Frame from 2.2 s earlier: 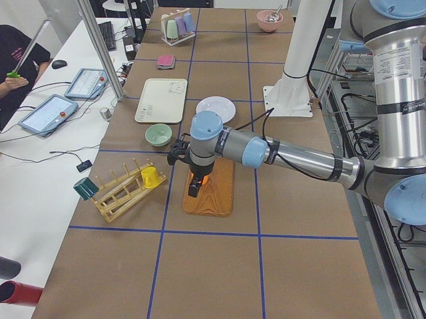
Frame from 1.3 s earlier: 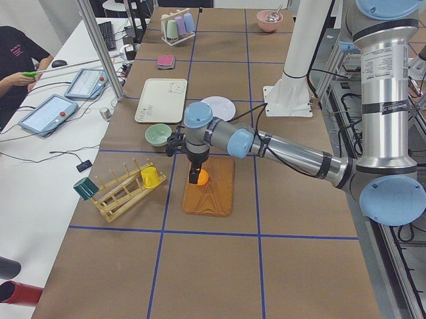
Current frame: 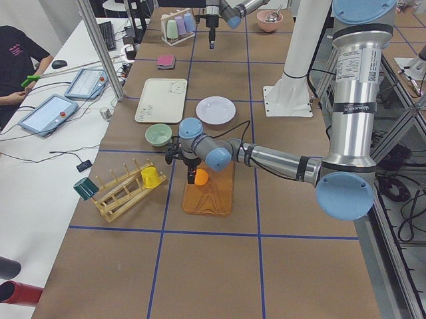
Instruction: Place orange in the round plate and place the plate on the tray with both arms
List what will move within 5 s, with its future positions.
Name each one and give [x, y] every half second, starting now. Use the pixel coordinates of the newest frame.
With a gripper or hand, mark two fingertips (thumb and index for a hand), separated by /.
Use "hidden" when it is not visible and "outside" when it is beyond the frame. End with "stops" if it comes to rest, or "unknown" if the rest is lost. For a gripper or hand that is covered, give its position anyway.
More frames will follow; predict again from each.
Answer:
orange: [201, 177] [201, 177] [201, 177] [201, 176] [201, 174] [204, 150] [209, 121] [213, 101] [217, 103] [221, 105] [218, 108]
robot's left gripper: [192, 182]/[194, 165] [195, 184]/[196, 168] [197, 189]/[199, 173] [198, 188]/[199, 172] [199, 185]/[200, 171] [198, 154]/[198, 141] [206, 119]/[204, 109] [212, 108]/[210, 98] [212, 106]/[210, 95] [209, 106]/[208, 94] [206, 106]/[205, 94]
robot's right gripper: [212, 46]/[211, 47] [217, 55]/[216, 56] [220, 59]/[219, 60] [221, 60]/[219, 61] [221, 60]/[220, 62] [224, 67]/[223, 70] [222, 79]/[222, 82] [218, 86]/[218, 89] [215, 91]/[216, 93] [216, 97]/[216, 99] [216, 99]/[217, 101]

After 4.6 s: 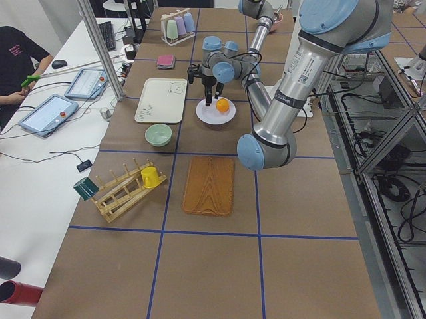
orange: [222, 105] [217, 109] [211, 112] [205, 113] [197, 104] [185, 98] [167, 94] [163, 95] stops
white round plate: [216, 110] [215, 111] [215, 112] [212, 110] [199, 101] [186, 94] [172, 89] [169, 91] [168, 94] stops
human hand on the left: [25, 91]/[28, 94] [25, 91]/[28, 95] [25, 92]/[27, 95] [25, 92]/[27, 95] [24, 92]/[27, 96] [24, 93]/[26, 96] [23, 93]/[25, 97] [23, 94]/[25, 97] [23, 94]/[25, 98] [22, 90]/[26, 95] [20, 82]/[27, 90]
robot's left gripper: [208, 106]/[207, 94] [206, 107]/[205, 95] [206, 109]/[205, 97] [204, 109]/[203, 97] [194, 117]/[196, 105] [183, 125]/[187, 113] [181, 127]/[186, 115] stops
robot's right gripper: [216, 98]/[217, 100] [216, 99]/[217, 101] [216, 99]/[216, 99] [216, 97]/[216, 98] [208, 89]/[209, 90] [193, 79]/[193, 80] [180, 78]/[181, 79] [176, 79]/[176, 80] [176, 80]/[177, 82] [177, 82]/[183, 85] [182, 82]/[187, 81]

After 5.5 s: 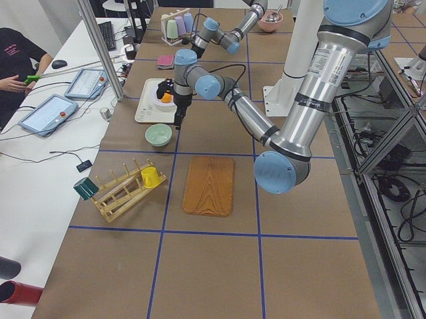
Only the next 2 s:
green-handled reacher stick: [72, 68] [51, 52] [37, 41] hidden hidden
human hand on the left: [19, 76]/[27, 86] [18, 74]/[25, 82] [14, 72]/[21, 78] [7, 72]/[14, 77] [7, 73]/[15, 78]
robot's left gripper: [178, 130]/[183, 117] [175, 141]/[183, 127] [180, 169]/[189, 153] [191, 197]/[198, 179] [194, 212]/[200, 192]
robot's right gripper: [184, 72]/[188, 70] [192, 53]/[193, 46] [198, 30]/[197, 22] [206, 16]/[205, 9] [215, 12]/[214, 6]

